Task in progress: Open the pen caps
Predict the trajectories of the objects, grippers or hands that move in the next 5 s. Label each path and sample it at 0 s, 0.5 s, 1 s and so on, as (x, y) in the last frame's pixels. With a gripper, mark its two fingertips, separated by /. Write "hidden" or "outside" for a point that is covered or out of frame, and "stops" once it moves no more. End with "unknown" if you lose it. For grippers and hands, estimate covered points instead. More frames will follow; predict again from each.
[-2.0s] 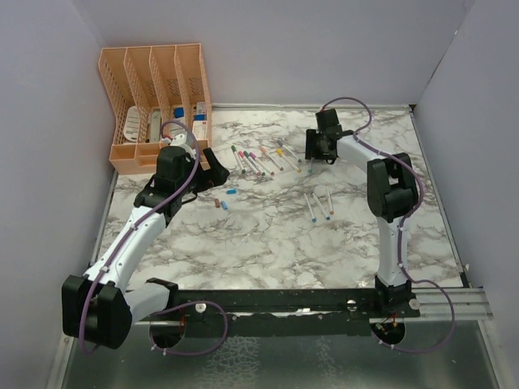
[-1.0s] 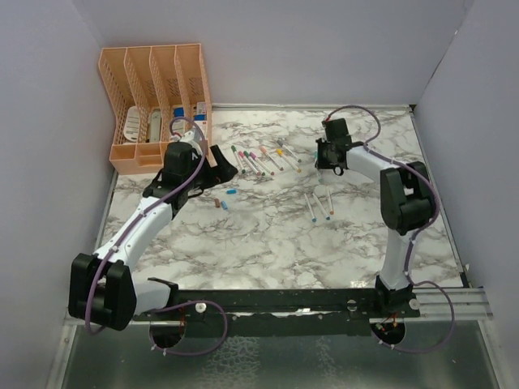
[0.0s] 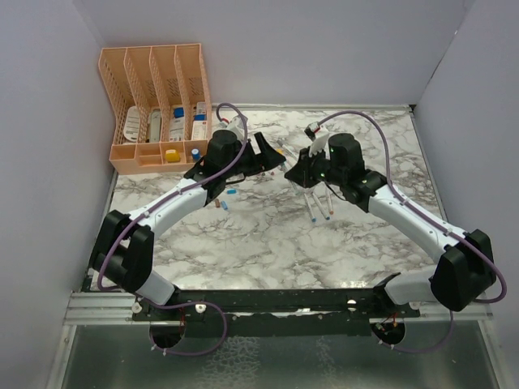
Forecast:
white pen with teal tip: (289, 180) (285, 182) (284, 182) (283, 183) (283, 184) (282, 184) (295, 203) (302, 209) (298, 210) stops
teal pen cap: (283, 168) (278, 168) (276, 168) (275, 168) (276, 168) (276, 169) (260, 140) (247, 171) hidden hidden hidden
robot's left gripper: (267, 163)/(284, 157) (273, 160)/(285, 156) (277, 161)/(285, 158) (279, 162)/(283, 160) (280, 164)/(282, 163) (281, 163)/(282, 163) (268, 138)/(269, 138) (252, 157)/(253, 156) (243, 198)/(245, 198) (239, 204)/(241, 204) (237, 208)/(241, 207)
robot's right gripper: (287, 174)/(287, 174) (283, 178)/(283, 178) (280, 180)/(281, 179) (280, 180)/(280, 180) (274, 181)/(285, 175) (277, 181)/(278, 181) (285, 193)/(286, 193) (296, 204)/(297, 204) (294, 206)/(295, 205) (290, 205)/(297, 203) (278, 173)/(295, 168)

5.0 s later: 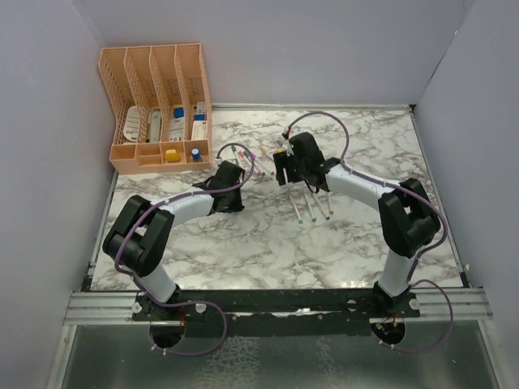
white pen with grey tip: (290, 152) (290, 152) (290, 152) (291, 151) (292, 150) (294, 147) (296, 145) (285, 182) stops
grey pen cap: (281, 143) (281, 143) (281, 143) (283, 141) (285, 140) (288, 136) (289, 132) (276, 169) (275, 165) (274, 166) (272, 168)
robot's left gripper: (237, 208)/(241, 207) (232, 202)/(247, 201) (219, 173)/(246, 170) (213, 176)/(239, 172) (212, 177)/(238, 172) (213, 175)/(238, 169) (229, 165)/(250, 157) (243, 163)/(261, 154) (260, 166)/(277, 158) (269, 165)/(281, 159) (274, 161)/(277, 159)
robot's right gripper: (279, 177)/(296, 172) (288, 135)/(305, 131) (289, 143)/(305, 139) (289, 147)/(302, 143) (289, 153)/(301, 149) (294, 152)/(295, 152) (295, 142)/(296, 142) (285, 179)/(286, 178) (284, 179)/(285, 179) (280, 183)/(281, 182) (279, 184)/(280, 183)

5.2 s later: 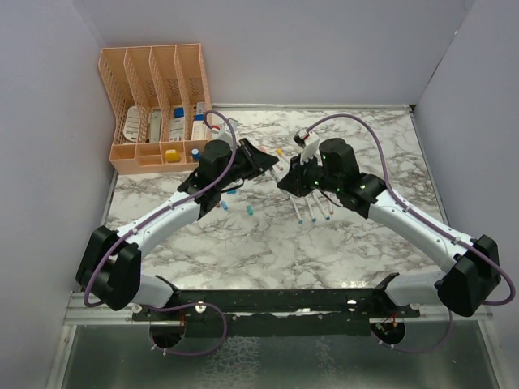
white pen with grey tip: (281, 181) (282, 181) (283, 182) (289, 196) (294, 211) (284, 206) (282, 210) stops
grey pen cap: (272, 169) (273, 168) (275, 168) (262, 166) (243, 170) hidden hidden hidden hidden (234, 207) (234, 207)
robot's left gripper: (276, 160)/(277, 159) (278, 160)/(279, 159) (279, 159)/(281, 159) (249, 129)/(251, 128) (238, 176)/(240, 175) (233, 195)/(235, 194) (234, 203)/(236, 203) (233, 205)/(237, 204) (230, 200)/(241, 198) (219, 167)/(246, 161) (217, 166)/(244, 160)
robot's right gripper: (279, 184)/(280, 183) (269, 182)/(282, 173) (274, 179)/(275, 179) (288, 207)/(289, 207) (287, 209)/(288, 208) (279, 205)/(281, 205) (276, 207)/(280, 205) (268, 200)/(284, 193) (269, 145)/(287, 138) (281, 150)/(298, 144) (283, 159)/(297, 154)

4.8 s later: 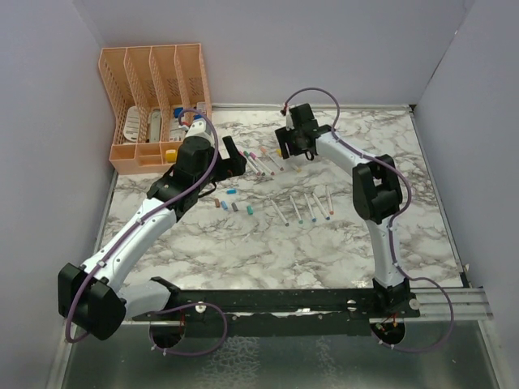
white pen with yellow tip: (289, 160) (289, 160) (294, 159) (297, 161) (289, 169) (280, 178) stops
yellow pen cap: (279, 152) (280, 151) (287, 148) (290, 149) (281, 157) (272, 166) (268, 166) hidden hidden hidden hidden
robot's left gripper: (218, 165)/(245, 159) (216, 167)/(243, 160) (214, 166)/(241, 158) (226, 166)/(250, 157) (250, 158)/(270, 150) (264, 157)/(280, 149) (270, 161)/(278, 157) (272, 158)/(277, 156) stops
robot's right gripper: (283, 155)/(297, 149) (285, 160)/(295, 156) (290, 158)/(291, 157) (298, 139)/(299, 138) (289, 166)/(290, 166) (275, 174)/(276, 173) (274, 171)/(275, 171) (274, 172)/(275, 172) (270, 176)/(279, 170) (269, 178)/(277, 173) (270, 176)/(272, 175)

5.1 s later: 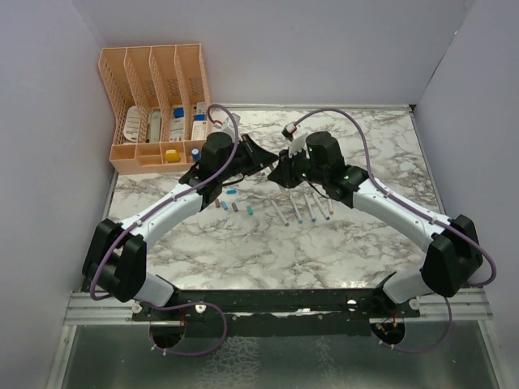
white pen with yellow tip: (280, 182) (291, 194) (295, 196) (297, 168) (306, 161) (317, 173) (330, 191) (343, 205) (349, 207) stops
robot's left gripper: (273, 155)/(275, 155) (252, 131)/(253, 130) (237, 181)/(238, 180) (232, 201)/(234, 201) (234, 213)/(236, 213) (230, 228)/(232, 228) (228, 227)/(236, 226) (220, 227)/(236, 225) (215, 204)/(241, 200) (215, 192)/(241, 186) (214, 192)/(240, 185)
robot's right gripper: (271, 176)/(272, 175) (293, 200)/(294, 200) (295, 199)/(297, 198) (294, 161)/(296, 160) (301, 159)/(302, 159) (333, 171)/(335, 171) (339, 201)/(341, 201) (341, 202)/(344, 202) (333, 183)/(351, 184) (303, 142)/(321, 138) (273, 157)/(288, 150)

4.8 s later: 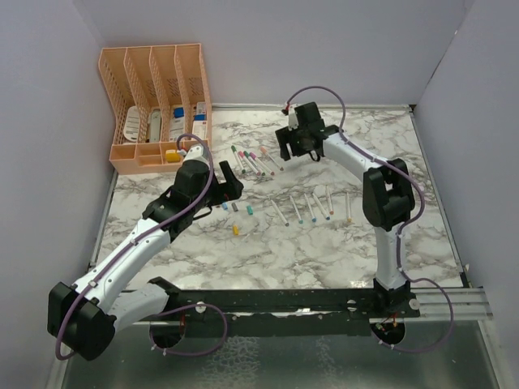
white pen with orange cap: (272, 159) (272, 159) (272, 159) (275, 157) (284, 151) (293, 143) (285, 161) (275, 173) (273, 176) stops
robot's left gripper: (215, 191)/(241, 185) (212, 192)/(238, 185) (205, 190)/(231, 181) (205, 190)/(230, 182) (207, 191)/(232, 182) (212, 188)/(236, 179) (228, 181)/(247, 171) (233, 174)/(251, 164) stops
robot's right gripper: (283, 155)/(299, 149) (270, 157)/(283, 151) (269, 157)/(280, 152) (267, 162)/(277, 156) (276, 161)/(277, 161) (292, 144)/(293, 144) (285, 161)/(286, 161) (275, 175)/(276, 174) (272, 178)/(273, 177) stops

